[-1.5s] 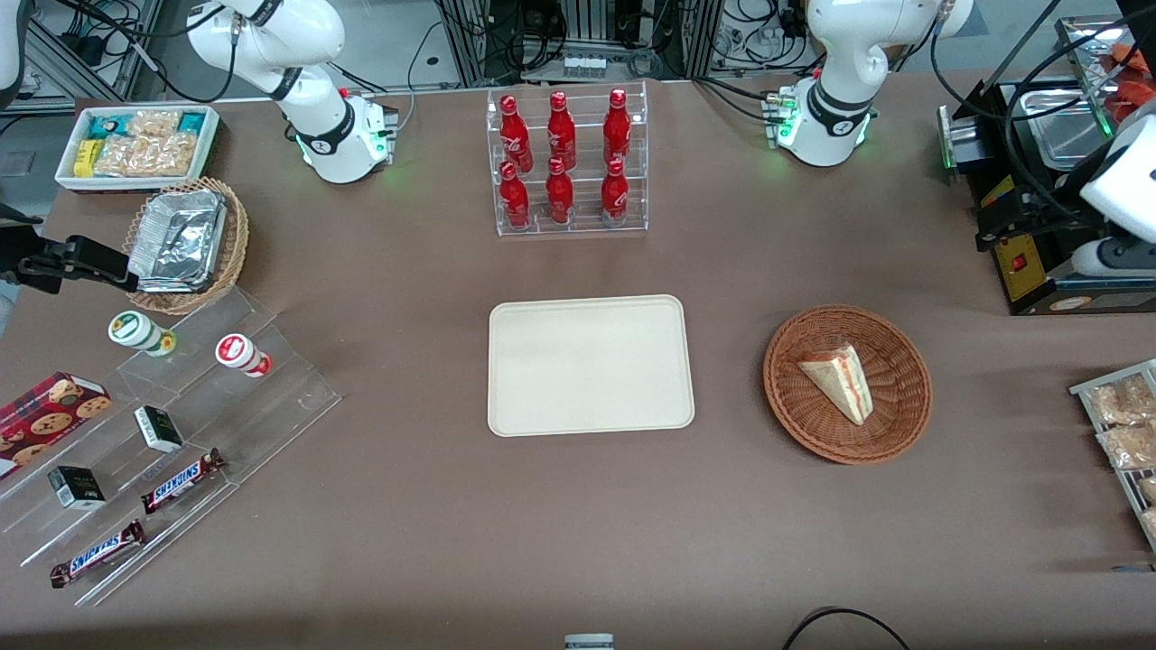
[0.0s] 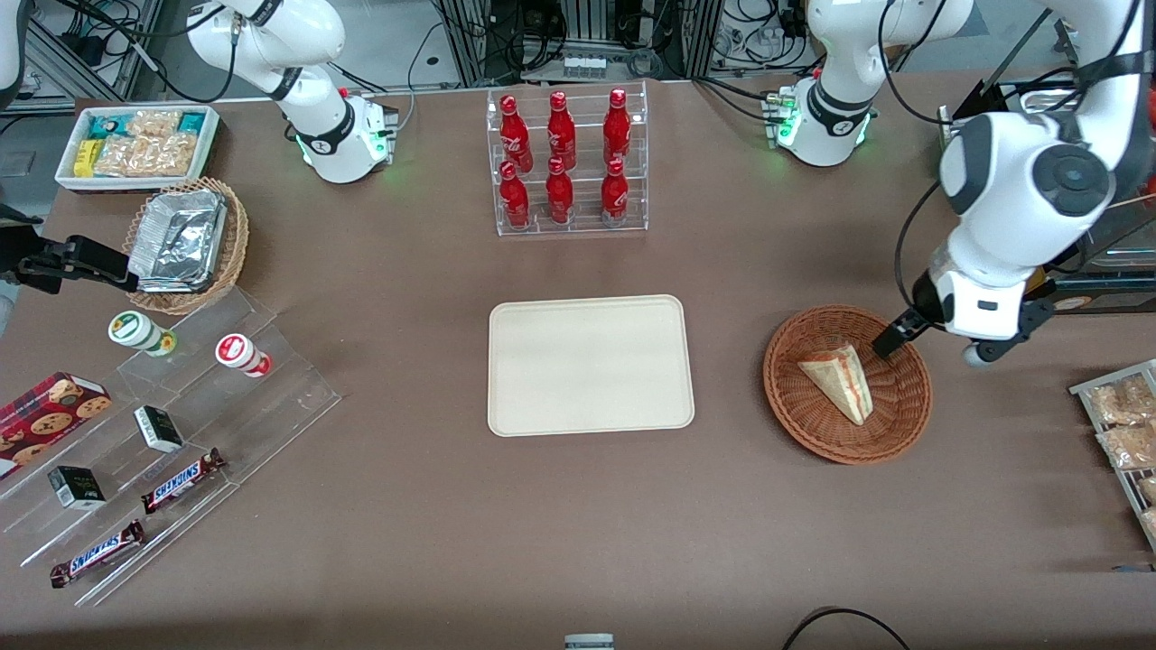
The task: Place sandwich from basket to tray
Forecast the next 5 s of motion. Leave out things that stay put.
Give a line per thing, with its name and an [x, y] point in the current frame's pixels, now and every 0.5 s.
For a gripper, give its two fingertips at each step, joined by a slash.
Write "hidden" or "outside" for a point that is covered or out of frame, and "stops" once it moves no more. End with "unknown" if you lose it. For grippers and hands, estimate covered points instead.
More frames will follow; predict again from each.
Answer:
wrapped triangular sandwich: [840, 383] [840, 383] [840, 383] [840, 383] [849, 381] [838, 363] [775, 347] [692, 354] [645, 363] [604, 373] [590, 381]
gripper: [879, 353]/[920, 322] [844, 357]/[878, 326] [825, 370]/[855, 341] [823, 375]/[847, 351] [833, 373]/[843, 364] [856, 338]/[864, 332] [767, 315]/[778, 312] [668, 313]/[678, 311] [623, 325]/[633, 324] [599, 341]/[609, 340] [584, 350]/[593, 349]

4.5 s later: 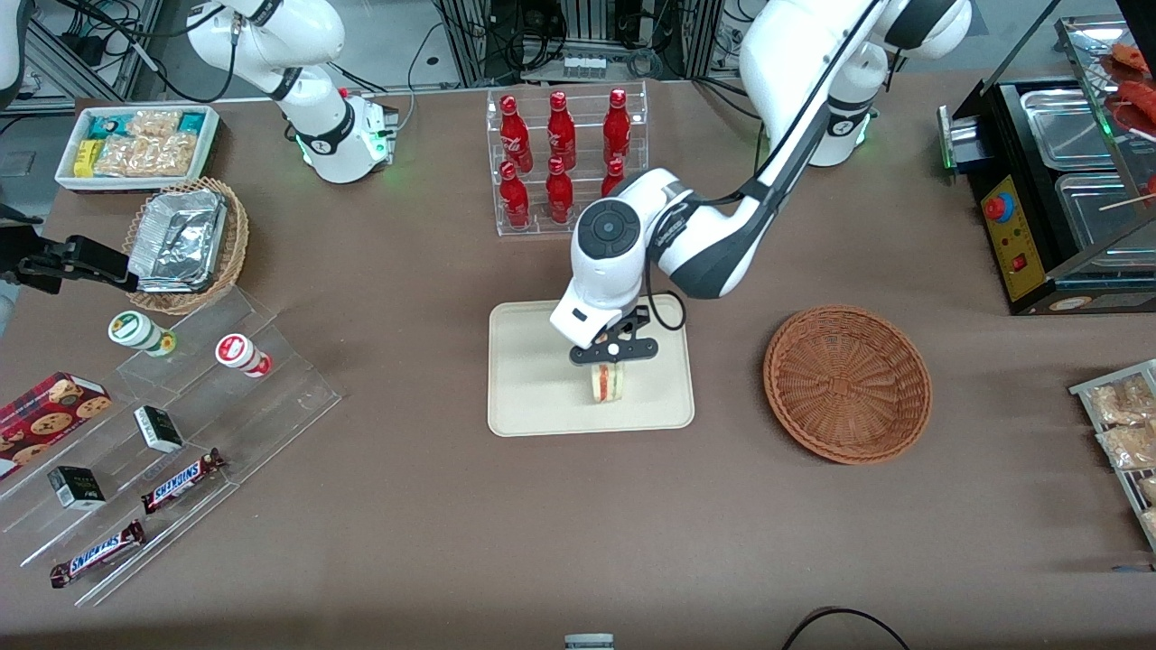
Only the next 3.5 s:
gripper: [601, 339]/[611, 338] [585, 350]/[594, 349] [580, 349]/[594, 347] [564, 352]/[613, 344] [661, 335]/[719, 313] [804, 322]/[869, 300] [926, 287]/[997, 277] [988, 273]/[1062, 267]

